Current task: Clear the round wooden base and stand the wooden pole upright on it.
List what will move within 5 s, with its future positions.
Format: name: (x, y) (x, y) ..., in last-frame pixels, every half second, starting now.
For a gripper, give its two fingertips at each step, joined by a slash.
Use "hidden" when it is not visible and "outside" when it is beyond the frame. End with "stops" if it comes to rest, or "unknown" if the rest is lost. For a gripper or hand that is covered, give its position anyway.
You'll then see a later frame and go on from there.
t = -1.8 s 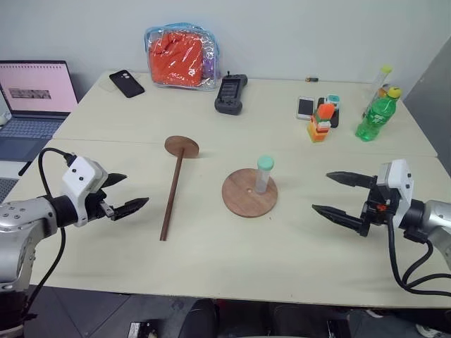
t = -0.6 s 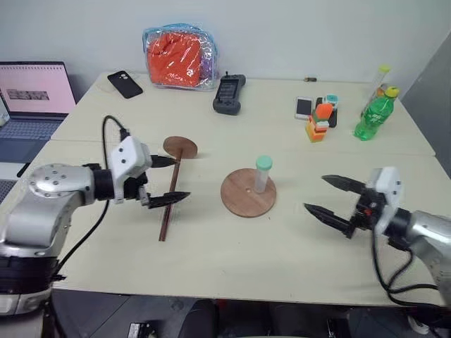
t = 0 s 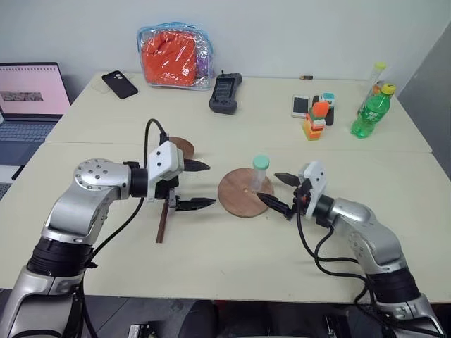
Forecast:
clear tube with green cap: (261, 174) (261, 174) (269, 163) (338, 164) (381, 166) stops
left gripper: (211, 168)/(216, 200) (211, 171)/(217, 204) (222, 161)/(230, 194) (271, 157)/(279, 193) (299, 155)/(307, 193) (261, 144)/(275, 175) (184, 128)/(206, 148) (182, 147)/(198, 160) (180, 166)/(190, 173) (173, 172)/(185, 182) (171, 175)/(179, 180)
right gripper: (273, 174)/(256, 194) (256, 168)/(240, 184) (264, 163)/(254, 170) (335, 161)/(321, 166) (386, 154)/(363, 158) (380, 142)/(351, 155) (328, 148)/(310, 182) (303, 163)/(290, 200) (278, 177)/(271, 218) (277, 179)/(270, 219) (276, 182)/(272, 224)

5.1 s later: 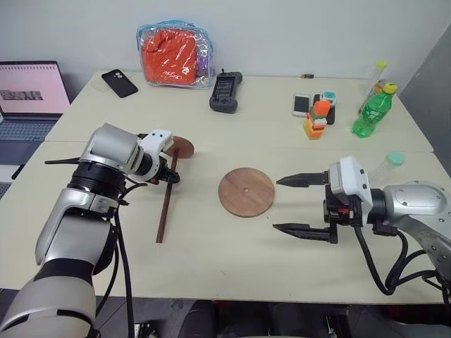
wooden pole with disc top: (171, 178) (171, 172) (215, 117) (252, 86) (250, 108) (260, 115) (256, 120) (253, 120) (254, 123) (250, 125) (252, 132)
left gripper: (171, 176)/(178, 180) (169, 171)/(177, 174) (218, 128)/(224, 132) (259, 105)/(264, 110) (256, 123)/(261, 128) (265, 129)/(269, 134) (261, 133)/(266, 137) (259, 133)/(263, 137) (259, 135)/(264, 140) (256, 137)/(261, 142) (257, 144)/(261, 149)
right gripper: (276, 182)/(273, 225) (278, 184)/(276, 227) (299, 177)/(288, 216) (317, 175)/(297, 208) (315, 179)/(295, 209) (312, 182)/(292, 212) (310, 182)/(290, 213) stops

